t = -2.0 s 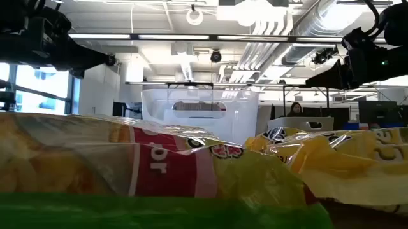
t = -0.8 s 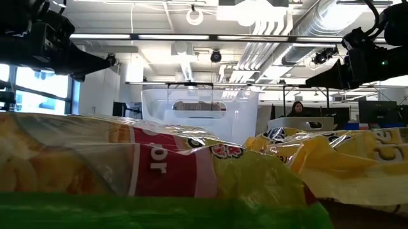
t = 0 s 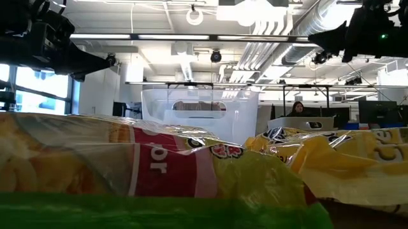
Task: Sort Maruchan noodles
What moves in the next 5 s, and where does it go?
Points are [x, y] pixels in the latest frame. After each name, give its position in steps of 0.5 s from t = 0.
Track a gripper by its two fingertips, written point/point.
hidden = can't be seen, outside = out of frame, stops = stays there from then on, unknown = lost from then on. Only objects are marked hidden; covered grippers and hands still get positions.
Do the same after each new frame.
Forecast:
yellow creamy chicken noodle packet: [340, 165] [340, 165] [340, 165] [340, 165] [340, 165] [340, 165] [340, 165] [337, 164] [324, 164] stops
robot's right gripper: [307, 38]/[307, 38] [284, 62]/[284, 62] [284, 74]/[284, 74] outside outside outside outside outside [386, 99]/[387, 100] outside outside

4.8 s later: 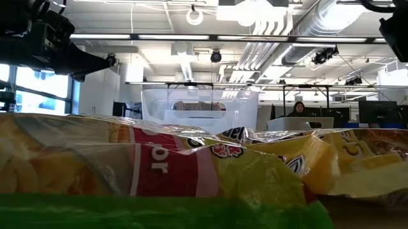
green and red noodle packet: [153, 173] [153, 173] [153, 173] [133, 173] [125, 173] [118, 173] stops
yellow creamy chicken noodle packet: [324, 164] [324, 164] [324, 164] [317, 166] [315, 166] stops
blue-edged Maruchan noodle packet: hidden hidden hidden hidden hidden [349, 127] [324, 109] [282, 80] [282, 98] [284, 107] [285, 110]
robot's right gripper: outside outside outside outside outside [369, 113]/[369, 113] [306, 69]/[306, 69] [281, 65]/[281, 65] [282, 85]/[282, 85] [285, 95]/[285, 95] [286, 98]/[286, 98]

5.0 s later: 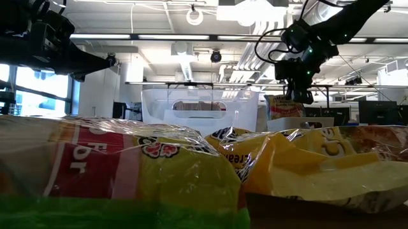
blue-edged Maruchan noodle packet: [285, 111] [284, 112] [281, 117] [281, 121] [282, 123] stops
small white bin: [301, 131] [299, 131] [293, 131] stops
robot's left gripper: [111, 66]/[111, 66] [111, 66]/[111, 66] [111, 66]/[111, 66] [111, 66]/[111, 66] [111, 66]/[111, 66] [111, 66]/[111, 66] [111, 66]/[111, 66] [111, 66]/[111, 66] [111, 60]/[111, 60] [115, 60]/[115, 60] [130, 74]/[130, 74]
robot's right gripper: [286, 98]/[286, 98] [284, 101]/[284, 101] [280, 110]/[280, 110] [285, 110]/[285, 110] [286, 114]/[286, 113] [286, 105]/[285, 96] [289, 86]/[289, 86] [264, 60]/[264, 60] [267, 48]/[267, 48] [267, 69]/[267, 69] [267, 71]/[267, 71]

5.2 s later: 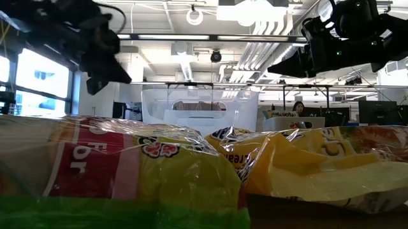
yellow Maruchan noodle packet: hidden hidden hidden hidden hidden [157, 100] [176, 80] [182, 71] [182, 70] [183, 69] [187, 73]
robot's left gripper: [130, 83]/[130, 83] [127, 113]/[128, 107] [129, 136]/[131, 128] [121, 144]/[121, 137] [132, 119]/[132, 119] [165, 85]/[165, 85] [176, 65]/[176, 65] [179, 55]/[179, 55] stops
robot's right gripper: [267, 70]/[267, 70] [268, 71]/[268, 71] [269, 79]/[269, 79] [270, 79]/[270, 79] [268, 70]/[268, 70] [252, 69]/[253, 71] [209, 50]/[209, 62] [184, 52]/[188, 65] [187, 54]/[190, 62] [186, 61]/[188, 72] [185, 63]/[185, 67]

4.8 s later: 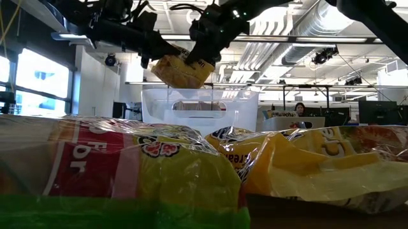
yellow Maruchan noodle packet: [182, 69] [194, 79] [204, 85] [207, 99] [209, 109] [209, 115] [209, 120] [210, 119] [211, 118] [213, 117] [215, 118]
robot's left gripper: [180, 54]/[180, 54] [179, 56]/[180, 52] [171, 64]/[173, 60] [169, 67]/[170, 64] stops
robot's right gripper: [185, 62]/[186, 68] [192, 68]/[193, 70] [207, 82]/[207, 82] [210, 98]/[210, 98] [211, 108]/[211, 107] [213, 114]/[213, 114] [212, 119]/[212, 117] [214, 110]/[215, 110] [217, 107]/[217, 107] [222, 102]/[222, 102] [222, 109]/[222, 109]

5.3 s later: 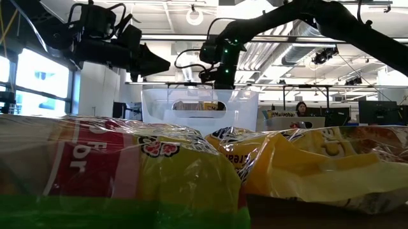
robot's left gripper: [169, 68]/[170, 65] [169, 69]/[170, 66] [169, 70]/[170, 67] [169, 70]/[170, 67] [169, 70]/[170, 67] [169, 70]/[170, 67] [168, 74]/[169, 71] [167, 81]/[167, 80] [168, 78]/[168, 78] [167, 82]/[167, 82] [164, 92]/[164, 92]
robot's right gripper: [220, 110]/[220, 110] [221, 103]/[221, 103] [224, 98]/[224, 98] [222, 111]/[222, 111] [216, 114]/[216, 114] [216, 112]/[216, 109] [230, 87]/[230, 87] [258, 113]/[258, 113] [242, 119]/[242, 119] [241, 97]/[241, 97] [229, 99]/[229, 99]

